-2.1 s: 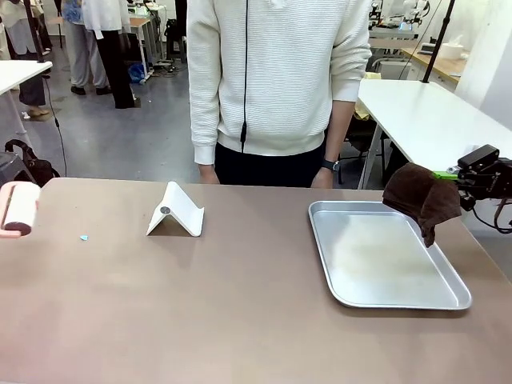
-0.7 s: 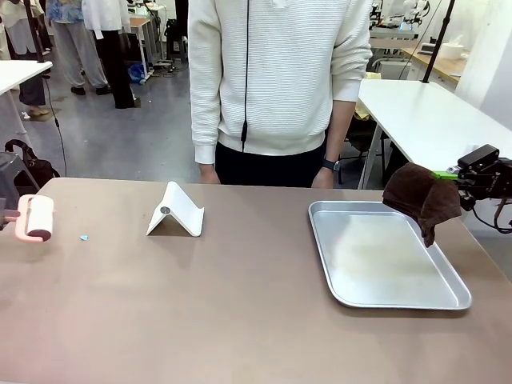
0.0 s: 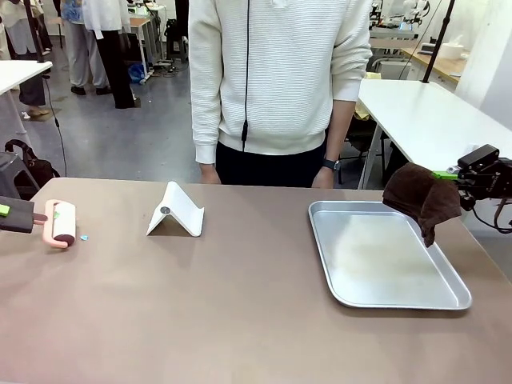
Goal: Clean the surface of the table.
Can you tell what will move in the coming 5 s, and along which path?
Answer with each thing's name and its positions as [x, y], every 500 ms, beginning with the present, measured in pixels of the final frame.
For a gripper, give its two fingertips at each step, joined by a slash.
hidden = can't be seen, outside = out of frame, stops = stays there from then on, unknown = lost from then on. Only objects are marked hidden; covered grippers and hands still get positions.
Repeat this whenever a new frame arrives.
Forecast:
pink lint roller with black handle: [36, 221] [39, 219] [48, 216] [58, 213] [54, 190] [41, 169] [11, 192] [3, 206] [3, 206] [3, 206] [8, 201]
brown cloth: [422, 199] [422, 199] [422, 199] [422, 199] [422, 199] [422, 199] [422, 199] [422, 199] [422, 199] [421, 199] [413, 191]
robot's left gripper: [6, 214]/[2, 219] [7, 209]/[3, 214] [21, 205]/[16, 210] [39, 201]/[34, 207] [51, 197]/[47, 203] [2, 162]/[6, 170] outside outside outside outside outside

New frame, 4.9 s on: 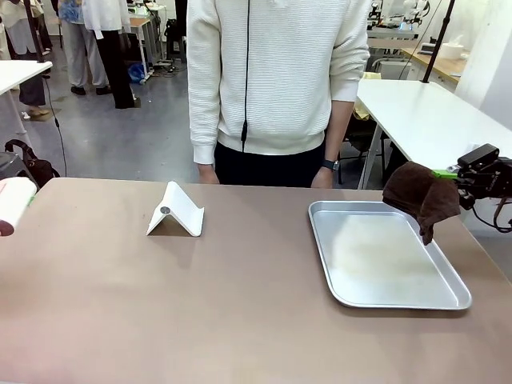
pink lint roller with black handle: [4, 206] [26, 183] [100, 182] [162, 185] [177, 186] [182, 186] [183, 186] [186, 187] [190, 190] [189, 196] [188, 197]
brown cloth: [421, 198] [383, 163] [307, 179] [258, 206] [270, 219] [280, 223] [280, 223] [274, 230] [272, 232] stops
robot's left gripper: outside outside [78, 157]/[76, 165] [148, 172]/[141, 176] [169, 172]/[160, 176] [171, 167]/[163, 172] [172, 169]/[164, 173] [176, 166]/[168, 169] [188, 169]/[179, 172] [186, 177]/[177, 179] [185, 177]/[177, 179]
robot's right gripper: [433, 179]/[434, 174] [386, 144]/[388, 139] [296, 144]/[296, 140] [257, 186]/[257, 182] [266, 202]/[265, 199] [279, 209]/[278, 206] [279, 208]/[277, 206] [270, 217]/[269, 214] [269, 221]/[268, 219] stops

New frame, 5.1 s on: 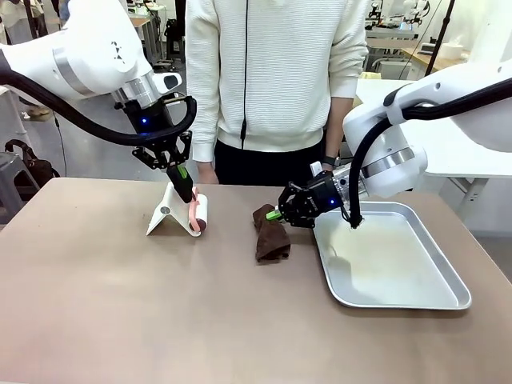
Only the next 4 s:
robot's left gripper: [185, 178]/[177, 180] [185, 180]/[177, 182] [192, 174]/[165, 181] [185, 164]/[153, 173] [172, 153]/[137, 163] [165, 148]/[130, 161] [125, 176]/[101, 197] [73, 182]/[76, 216] [62, 168]/[73, 205]
robot's right gripper: [269, 222]/[267, 219] [268, 223]/[267, 220] [280, 234]/[264, 208] [279, 236]/[264, 211] [281, 236]/[264, 209] [290, 229]/[274, 202] [332, 217]/[325, 180] [358, 232]/[358, 191] [365, 227]/[370, 188]

